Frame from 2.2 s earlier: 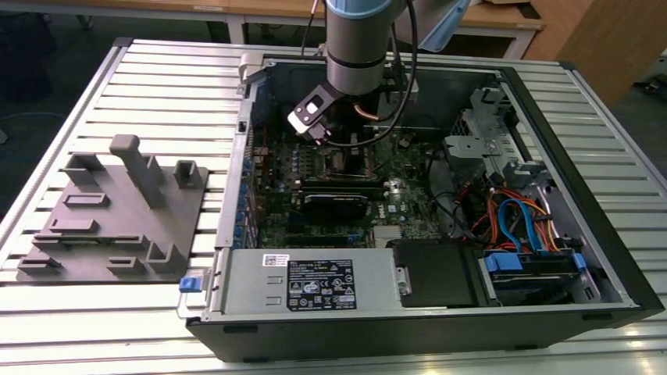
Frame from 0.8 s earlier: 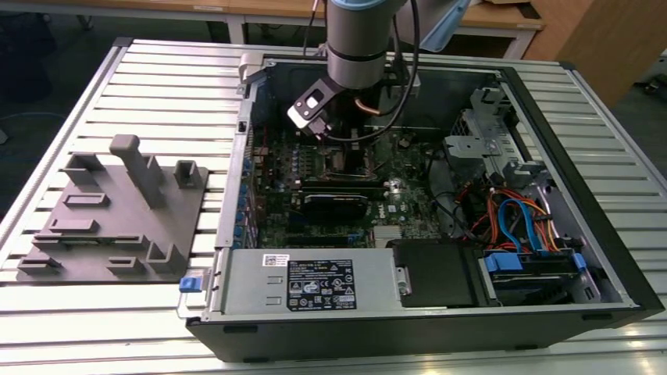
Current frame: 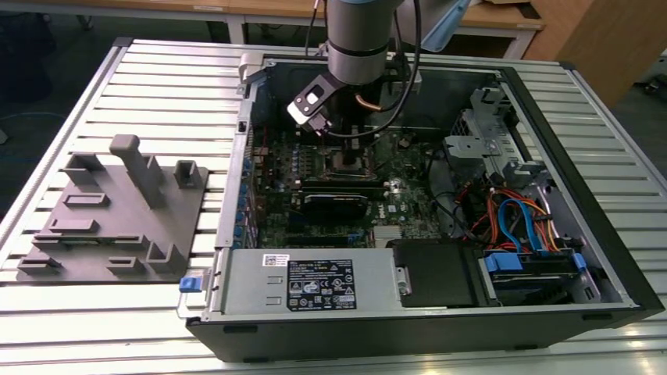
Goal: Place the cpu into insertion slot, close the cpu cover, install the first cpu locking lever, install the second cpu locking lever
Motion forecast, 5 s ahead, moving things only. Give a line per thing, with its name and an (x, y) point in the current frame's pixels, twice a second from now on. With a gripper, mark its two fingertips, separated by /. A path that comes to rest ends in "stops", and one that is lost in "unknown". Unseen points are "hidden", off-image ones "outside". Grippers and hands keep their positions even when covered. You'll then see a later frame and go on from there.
gripper: (348, 170)/(347, 160) (348, 166)/(348, 164) (348, 165)/(348, 165) (348, 165)/(347, 165) (347, 165)/(347, 165) (347, 165)/(347, 165) (346, 164)/(346, 164) (347, 161)/(347, 161) stops

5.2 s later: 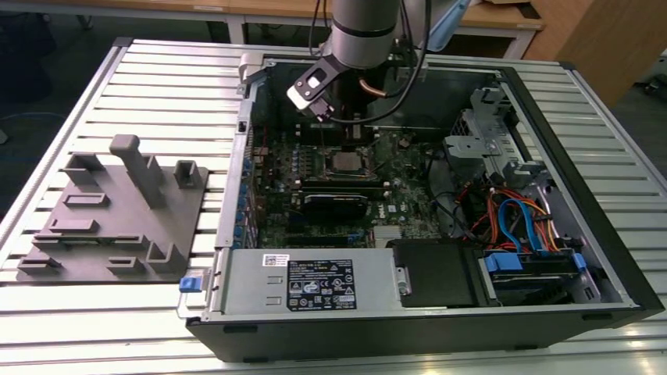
gripper: (347, 157)/(347, 157) (348, 155)/(348, 155) (349, 150)/(349, 150) (349, 148)/(349, 148) (349, 148)/(349, 148) (349, 148)/(349, 148) (349, 147)/(349, 147) (350, 142)/(350, 142) (350, 141)/(350, 141) (354, 142)/(354, 141) (365, 142)/(365, 142)

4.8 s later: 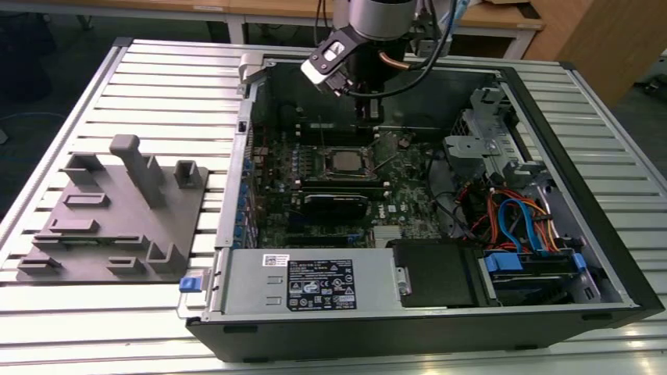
gripper: (359, 142)/(359, 142) (367, 142)/(367, 142) (370, 142)/(370, 142) (373, 142)/(373, 142) (373, 142)/(373, 142) (374, 142)/(374, 142) stops

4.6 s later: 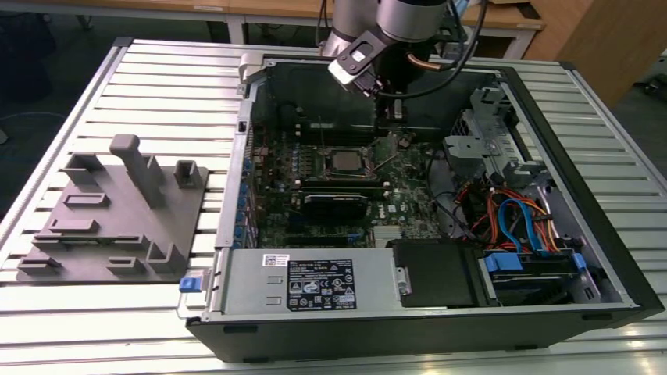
gripper: (378, 142)/(378, 142) (379, 142)/(379, 142) (381, 142)/(381, 142) (384, 142)/(384, 142) (385, 142)/(385, 142) (387, 142)/(387, 142) (388, 142)/(388, 142) (390, 142)/(390, 142) (391, 142)/(391, 142) stops

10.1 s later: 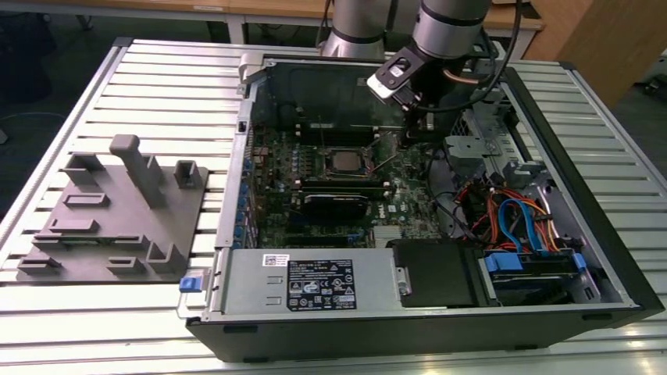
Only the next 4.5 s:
gripper: (405, 150)/(405, 150) (403, 151)/(403, 151) (400, 151)/(400, 151) (400, 151)/(400, 151) (399, 151)/(399, 151) (396, 151)/(396, 151) (393, 151)/(393, 151) (389, 151)/(389, 151) (384, 151)/(384, 151) (381, 151)/(381, 151)

